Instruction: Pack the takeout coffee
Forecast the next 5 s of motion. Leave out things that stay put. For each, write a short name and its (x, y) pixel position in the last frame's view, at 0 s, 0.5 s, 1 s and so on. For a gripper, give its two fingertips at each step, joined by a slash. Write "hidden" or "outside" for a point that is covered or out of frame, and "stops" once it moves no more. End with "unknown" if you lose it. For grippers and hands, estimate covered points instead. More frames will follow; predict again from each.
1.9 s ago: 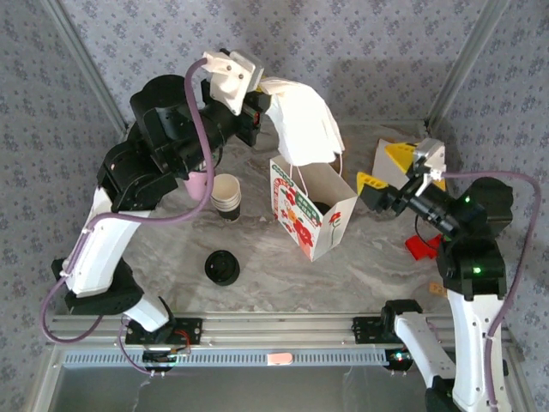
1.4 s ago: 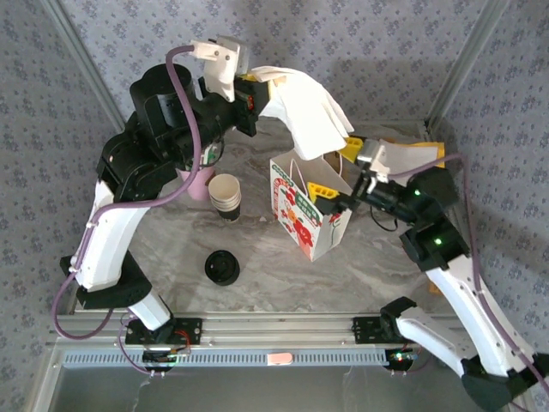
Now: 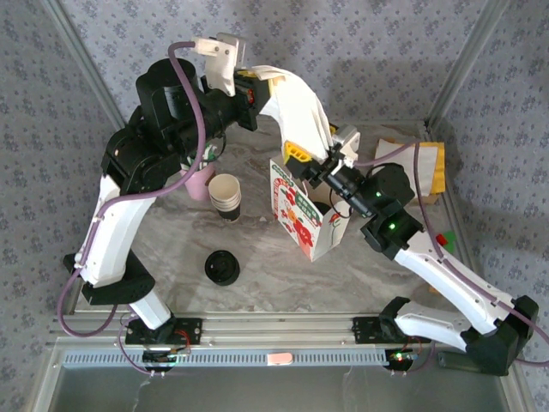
white paper napkin: (297, 108) (297, 104) (300, 108) (312, 121) (329, 136) (333, 136) (336, 137) stops
robot's left gripper: (265, 77)/(265, 77) (266, 78)/(266, 78) (271, 94)/(271, 94) (277, 108)/(277, 108) (298, 120)/(298, 120) (307, 123)/(307, 123) (321, 131)/(321, 131) (331, 138)/(331, 138) (336, 128)/(337, 128) stops
robot's right gripper: (287, 143)/(306, 125) (306, 132)/(307, 132) (321, 123)/(321, 123) (339, 120)/(339, 120) (366, 137)/(366, 137) (358, 148)/(359, 148) (350, 146)/(351, 146) (342, 138)/(343, 138) (336, 140)/(337, 140) stops

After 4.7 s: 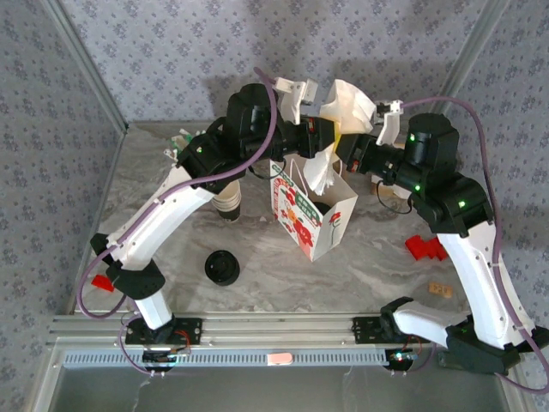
robot's right gripper: (335, 140)/(335, 140) (333, 143)/(333, 143) (332, 146)/(333, 146) (327, 147)/(333, 148) (326, 148)/(334, 148) (325, 147)/(335, 147) (323, 148)/(334, 147) (322, 146)/(335, 145) stops

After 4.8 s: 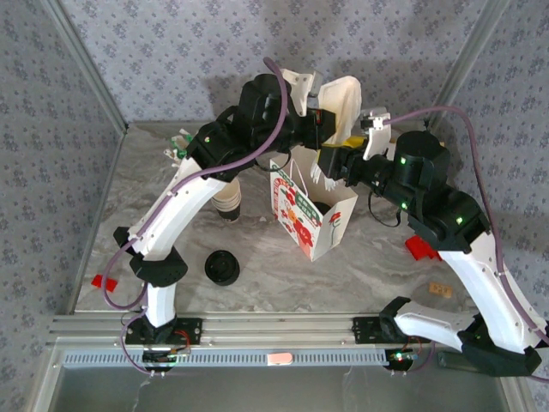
white paper napkin: (337, 128) (341, 135) (346, 137) (347, 137) (347, 138) (347, 140) (341, 139) (331, 137) (322, 136) (307, 145) (302, 154)
robot's left gripper: (333, 120)/(335, 121) (337, 125)/(338, 125) (346, 131)/(347, 131) (346, 129)/(348, 129) (347, 129)/(348, 129) (338, 127)/(356, 129) (278, 108)/(305, 115) (231, 132)/(254, 131) (229, 129)/(251, 126) stops
robot's right gripper: (318, 146)/(336, 142) (318, 152)/(338, 145) (312, 155)/(333, 147) (324, 150)/(343, 145) (332, 146)/(342, 143) (338, 147)/(340, 146) (348, 148)/(349, 148) (321, 147)/(321, 147) (320, 145)/(321, 145) (309, 155)/(310, 154) (302, 162)/(304, 162)

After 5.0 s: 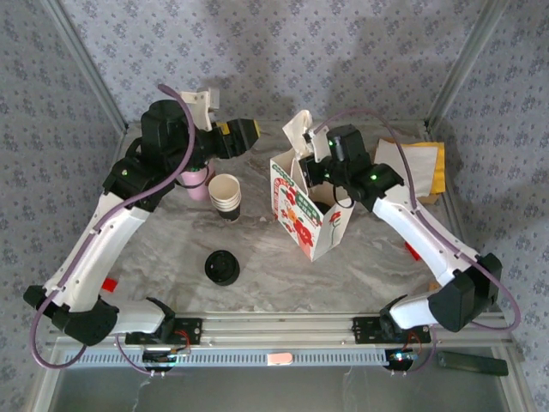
white paper napkin: (302, 154) (302, 159) (302, 166) (301, 171) (299, 175) (299, 175) (299, 175) (299, 175) (296, 174) (289, 172) (280, 167)
white paper bag with red flowers: (311, 204) (311, 202) (311, 202) (311, 202) (311, 202) (311, 202) (311, 202) (311, 202) (307, 200) (297, 194) (287, 188)
coffee cup with black lid: (318, 216) (318, 215) (318, 215) (318, 215) (318, 215) (318, 215) (318, 215) (318, 215) (313, 213) (300, 210) (288, 205)
robot's left gripper: (233, 128)/(255, 125) (234, 127)/(256, 125) (234, 126)/(255, 123) (233, 124)/(255, 121) (229, 123)/(258, 120) (217, 121)/(248, 117) (221, 136)/(251, 131) (221, 137)/(250, 131) (218, 138)/(247, 132) (213, 136)/(242, 130) (210, 136)/(238, 129)
robot's right gripper: (302, 162)/(304, 162) (299, 167)/(303, 166) (296, 170)/(310, 164) (300, 157)/(317, 150) (331, 140)/(353, 132) (362, 167)/(388, 164) (340, 175)/(361, 174) (334, 177)/(349, 177) (332, 180)/(337, 180) (322, 179)/(325, 179) (308, 175)/(311, 176)

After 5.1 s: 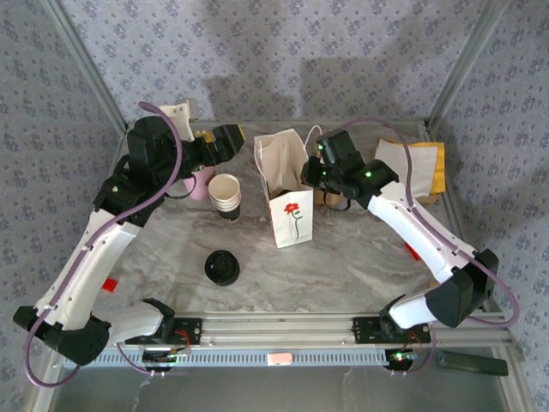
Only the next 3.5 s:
white paper bag with red flowers: (285, 187) (275, 183) stops
coffee cup with black lid: (286, 204) (274, 199) stops
robot's left gripper: (210, 136)/(238, 129) (209, 137)/(237, 130) (192, 134)/(224, 130) (134, 179)/(171, 171) (133, 219)/(164, 209) (148, 201)/(178, 195) (155, 199)/(184, 196) (155, 197)/(184, 194)
robot's right gripper: (306, 173)/(309, 175) (289, 172)/(296, 175) (303, 161)/(322, 165) (384, 188)/(409, 192) (378, 210)/(403, 214) (369, 197)/(394, 198) (363, 196)/(391, 196) (364, 195)/(393, 195)

